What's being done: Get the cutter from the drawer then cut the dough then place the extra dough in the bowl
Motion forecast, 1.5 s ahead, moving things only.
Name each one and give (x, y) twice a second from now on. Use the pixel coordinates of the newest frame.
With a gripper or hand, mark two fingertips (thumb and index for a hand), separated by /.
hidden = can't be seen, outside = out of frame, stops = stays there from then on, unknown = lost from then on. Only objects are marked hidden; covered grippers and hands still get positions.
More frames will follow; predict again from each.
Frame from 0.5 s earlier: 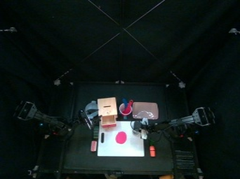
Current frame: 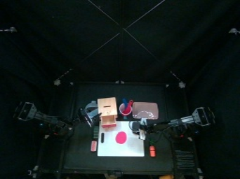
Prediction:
hand on the left: outside outside (78, 177)/(80, 170) (81, 176)/(87, 167)
robot's left gripper: (97, 107)/(101, 114) (103, 99)/(104, 102) (106, 92)/(106, 93) (111, 93)/(111, 93)
robot's right gripper: (133, 135)/(133, 127) (122, 137)/(121, 133) (114, 137)/(114, 137) (110, 135)/(110, 135)

